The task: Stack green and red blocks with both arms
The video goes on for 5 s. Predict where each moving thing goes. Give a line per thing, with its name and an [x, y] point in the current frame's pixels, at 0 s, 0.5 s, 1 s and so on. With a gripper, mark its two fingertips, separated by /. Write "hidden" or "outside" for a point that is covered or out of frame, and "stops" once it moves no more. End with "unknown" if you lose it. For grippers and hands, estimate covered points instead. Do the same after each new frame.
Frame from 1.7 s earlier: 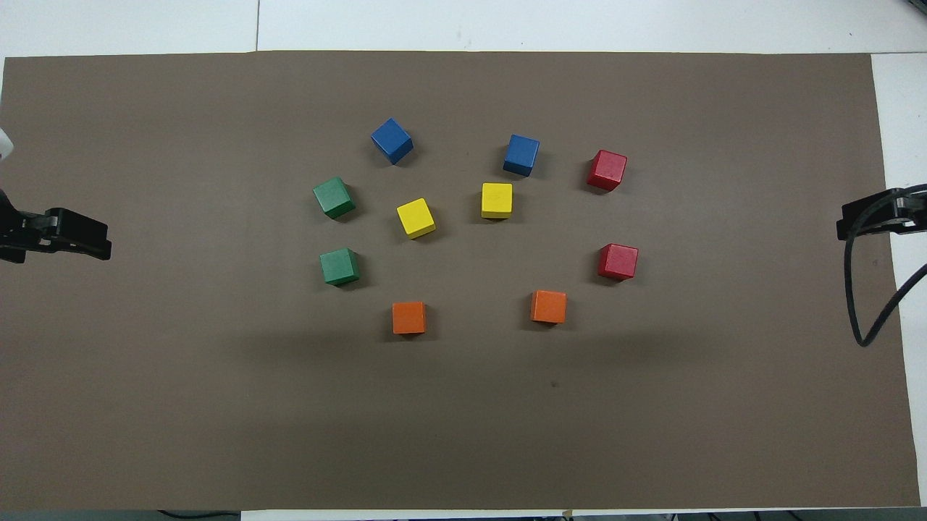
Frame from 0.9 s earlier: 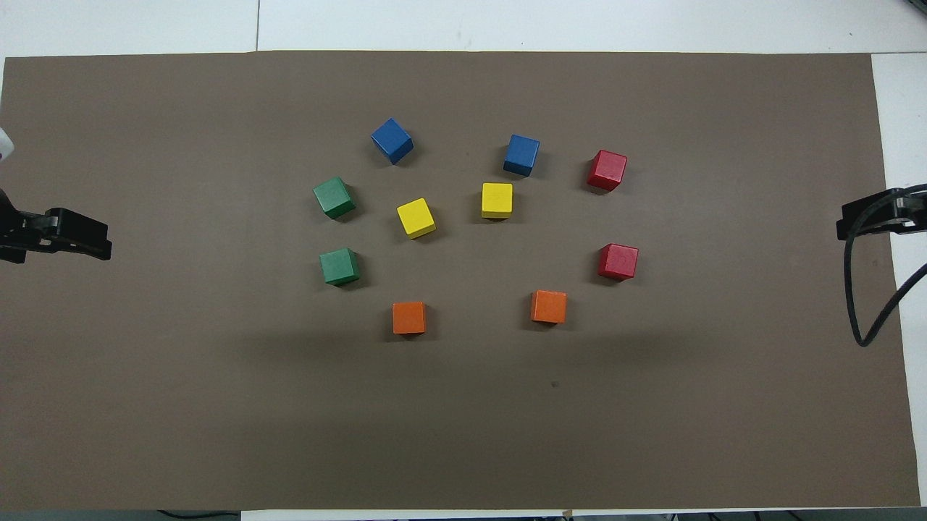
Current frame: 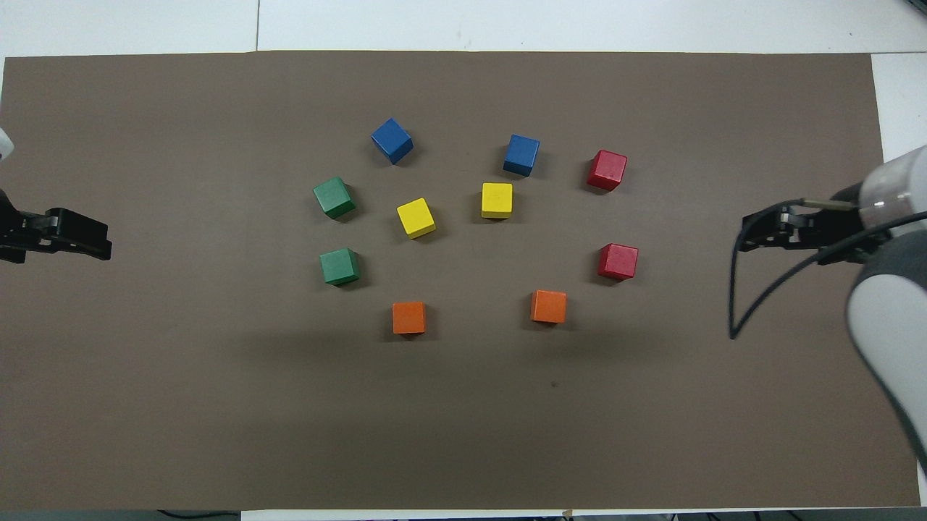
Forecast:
green block: [339, 266] [339, 266] [339, 266] [339, 266] [339, 266] [339, 266] [339, 266] [294, 253] [219, 230] [191, 225] [193, 227]
red block: [618, 262] [618, 262] [618, 262] [618, 262] [618, 262] [618, 262] [618, 262] [643, 251] [683, 233] [715, 220] [720, 216]
robot's left gripper: [101, 250]/[19, 254] [101, 250]/[19, 254] [144, 238]/[63, 244] [283, 243]/[215, 249] [331, 244]/[277, 258] [354, 247]/[306, 268] [361, 254]/[318, 272] [329, 259]/[299, 265] [209, 216]/[176, 218] [201, 223]/[172, 225] [208, 218]/[164, 222]
robot's right gripper: [820, 255]/[747, 244] [693, 260]/[637, 238] [662, 251]/[613, 229] [645, 265]/[594, 250] [650, 265]/[600, 251] [647, 264]/[598, 250] [647, 265]/[597, 251] [634, 265]/[606, 257] [663, 246]/[634, 242] [736, 220]/[705, 218] [735, 215]/[706, 214]

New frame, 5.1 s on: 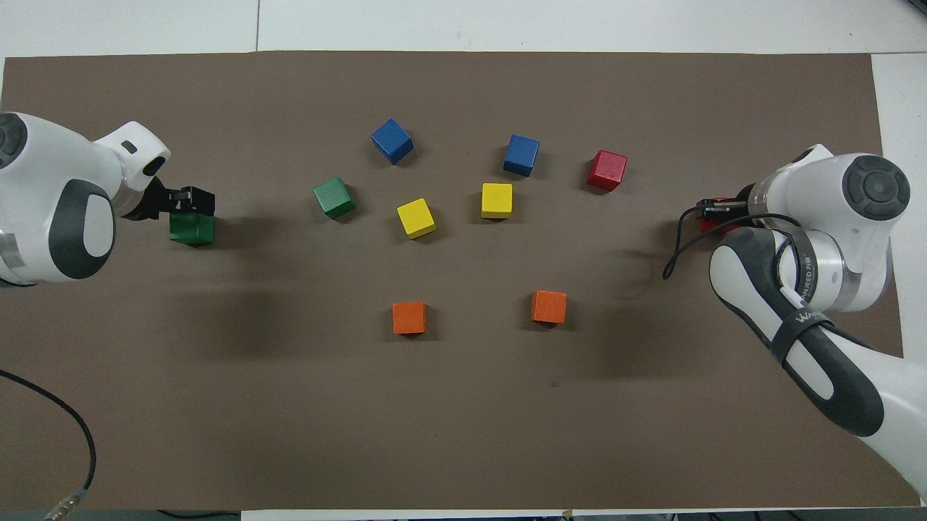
green block: [335, 198] [335, 198] [335, 198] [335, 198] [335, 198] [308, 198] [220, 202] [159, 211] [172, 215] stops
red block: [607, 169] [607, 169] [607, 169] hidden hidden hidden hidden hidden [735, 200] stops
robot's left gripper: [206, 208]/[155, 212] [312, 171]/[260, 191] [333, 165]/[289, 192] [340, 170]/[297, 196] [346, 175]/[303, 200] [332, 183]/[307, 196] [192, 181]/[157, 184] [185, 201]/[153, 200] stops
robot's right gripper: [736, 214]/[704, 213] [735, 185]/[679, 178] [661, 170]/[609, 158] [641, 168]/[591, 155] [637, 160]/[588, 146] [626, 170]/[585, 157] [632, 170]/[603, 162] [745, 169]/[712, 168] [746, 195]/[715, 194] [744, 200]/[713, 199] [755, 203]/[704, 201]

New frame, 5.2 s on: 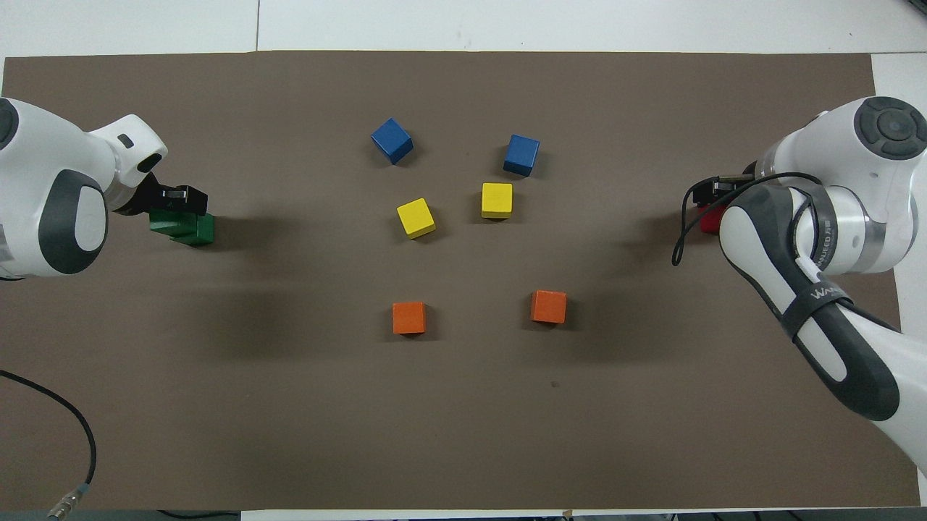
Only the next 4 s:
robot's left gripper: [197, 207]/[152, 206] [163, 202]/[101, 200] [120, 226]/[44, 224] [127, 225]/[55, 230] [140, 217]/[60, 219] [148, 228]/[67, 231] [116, 239]/[37, 249] [120, 231]/[42, 241] [120, 230]/[41, 240]
robot's right gripper: [756, 203]/[702, 201] [791, 186]/[728, 185] [871, 235]/[793, 233] [899, 244]/[815, 243] [911, 242]/[826, 240] stops

